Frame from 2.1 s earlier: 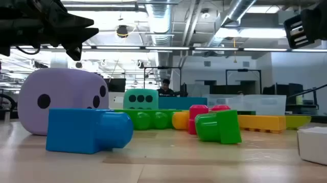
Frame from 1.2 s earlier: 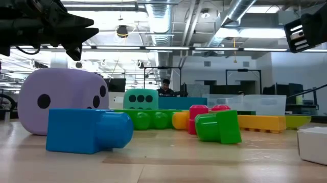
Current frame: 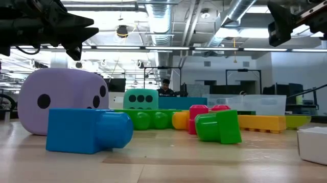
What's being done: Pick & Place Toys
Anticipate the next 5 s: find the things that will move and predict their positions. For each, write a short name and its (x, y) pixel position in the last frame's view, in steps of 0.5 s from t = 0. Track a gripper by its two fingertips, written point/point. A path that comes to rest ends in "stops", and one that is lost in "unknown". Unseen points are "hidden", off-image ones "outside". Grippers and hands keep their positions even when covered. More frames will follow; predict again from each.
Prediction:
yellow-green toy: (293, 122) (293, 122) (293, 122) (293, 122) (293, 122) (293, 122) (293, 122) (292, 122) (270, 104) (244, 75) (233, 57)
robot's left gripper: (98, 29)/(94, 22) (98, 24)/(94, 17) (99, 25)/(95, 19) (100, 28)/(97, 22) (100, 29)/(97, 23) (100, 32)/(97, 26) (100, 32)/(97, 26) (100, 33)/(97, 27) (100, 38)/(97, 32) (101, 27)/(98, 20) (101, 12)/(99, 5)
robot's right gripper: outside/(270, 2) outside/(259, 20) (271, 38)/(253, 58) (243, 37)/(229, 52) (237, 81)/(243, 90) (273, 95)/(283, 104) (291, 119)/(300, 121) (292, 129)/(301, 127) (273, 109)/(278, 108) (243, 77)/(249, 76) (233, 58)/(239, 57)

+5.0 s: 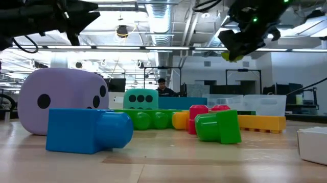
yellow-green toy: (232, 56) (248, 59) (254, 78) (259, 99) (263, 113) (263, 113) (263, 113) hidden hidden hidden hidden
robot's left gripper: (100, 12)/(99, 5) (107, 18)/(107, 12) (108, 20)/(108, 14) (109, 21)/(108, 16) (110, 15)/(109, 9) (111, 19)/(111, 13) (112, 22)/(112, 17) (113, 25)/(113, 20) stops
robot's right gripper: (231, 59)/(238, 57) (246, 62)/(254, 59) (247, 70)/(259, 63) (235, 71)/(247, 66) (245, 72)/(258, 72) (249, 91)/(261, 85) (263, 109)/(271, 110) (251, 108)/(260, 108) (251, 116)/(261, 115) (246, 119)/(258, 118) (246, 120)/(252, 121)

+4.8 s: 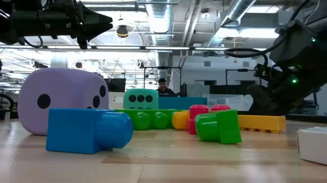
dark green block: (242, 116) (242, 115) (215, 86) (233, 67) (245, 85) (258, 103) (265, 114) stops
robot's left gripper: (113, 25)/(113, 20) (113, 25)/(113, 20) (113, 25)/(113, 20) (113, 28)/(113, 24) (113, 28)/(113, 23) (113, 28)/(113, 23) (113, 28)/(113, 24) (113, 29)/(113, 24) (113, 29)/(113, 24) (113, 31)/(113, 26) (109, 74)/(109, 74)
robot's right gripper: (246, 121)/(256, 121) (246, 119)/(249, 119) (219, 88)/(221, 88) (238, 69)/(242, 68) (263, 80)/(268, 79) (255, 79)/(267, 76) (234, 78)/(246, 74) (216, 84)/(222, 86) (228, 81)/(235, 92) (223, 77)/(228, 83) (194, 90)/(201, 89)

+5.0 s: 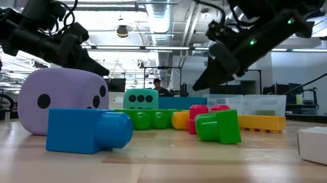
teal foam die: (141, 106) (141, 106) (146, 106) (158, 105) (171, 105) (170, 105) (172, 104) (167, 105) stops
green two-stud block: (219, 127) (219, 127) (219, 127) (219, 127) (223, 127) (223, 127) (223, 127) (234, 130) (236, 130) stops
long orange brick: (260, 124) (260, 124) (260, 124) (260, 124) (273, 124) (274, 124) (274, 124) (292, 124) (296, 125) stops
robot's left gripper: (109, 74)/(109, 74) (112, 92)/(112, 92) (131, 101)/(131, 101) (151, 100)/(151, 100) (152, 99)/(152, 99) (151, 105)/(151, 105) (143, 113)/(143, 113) (134, 81)/(135, 80) (118, 76)/(118, 74) (122, 66)/(122, 64) (123, 65)/(123, 63)
robot's right gripper: (194, 90)/(201, 89) (191, 82)/(199, 82) (185, 70)/(193, 72) (188, 75)/(194, 77) (189, 76)/(195, 79) (191, 79)/(196, 81) (193, 95)/(197, 98) (208, 103)/(209, 102) (215, 76)/(214, 79) (203, 70)/(200, 81) (177, 89)/(177, 98)

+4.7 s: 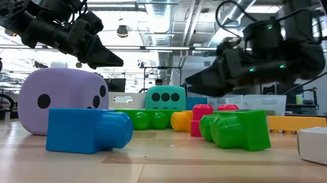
teal foam die: (166, 105) (165, 105) (163, 105) (162, 105) (159, 105) (152, 103) (149, 104) (147, 105) (142, 104) stops
orange single-stud block: (190, 121) (190, 121) (190, 121) (190, 121) (191, 121) (193, 122) (195, 123) (198, 123) (202, 124) stops
red block: (216, 121) (216, 121) (216, 121) (216, 121) (217, 121) (220, 122) (222, 123) (226, 123) (232, 124) stops
green two-stud block: (236, 130) (236, 130) (236, 130) (236, 130) (237, 130) (244, 131) (249, 132) (255, 133) (264, 135) stops
long orange brick: (296, 125) (296, 125) (296, 125) (296, 125) (296, 125) (303, 125) (309, 125) (314, 125) (321, 126) stops
robot's left gripper: (123, 64)/(123, 63) (122, 67)/(122, 66) (121, 69)/(122, 68) (124, 75)/(124, 74) (126, 83)/(126, 83) (127, 85)/(127, 84) (127, 85)/(127, 85) (126, 86)/(127, 85) (126, 86)/(126, 84) (122, 87)/(121, 85) (115, 82)/(115, 82)
robot's right gripper: (185, 82)/(186, 91) (176, 87)/(175, 96) (176, 80)/(176, 90) (179, 86)/(180, 95) (181, 92)/(179, 101) (186, 77)/(174, 96) (184, 94)/(174, 110) (178, 96)/(177, 106) (167, 83)/(165, 93) (157, 81)/(158, 91) (156, 81)/(157, 91)

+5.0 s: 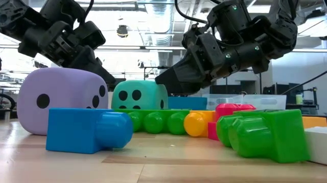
teal foam die: (139, 104) (141, 104) (142, 104) (143, 104) (147, 102) (147, 102) (144, 105) (142, 105) stops
purple foam die: (63, 102) (63, 102) (63, 102) (63, 102) (63, 102) (61, 102) (57, 101) stops
robot's left gripper: (115, 82)/(115, 82) (111, 99)/(111, 99) (119, 98)/(119, 98) (121, 98)/(121, 98) (123, 95)/(123, 95) (127, 99)/(127, 99) (124, 101)/(124, 101) (124, 96)/(124, 96) stops
robot's right gripper: (156, 81)/(157, 91) (155, 82)/(157, 92) (157, 83)/(159, 94) (156, 83)/(158, 94) (163, 87)/(159, 99) (162, 92)/(160, 101) (163, 105)/(167, 112) (159, 94)/(162, 104) (156, 85)/(159, 97) (158, 95)/(165, 103) (155, 81)/(168, 88)

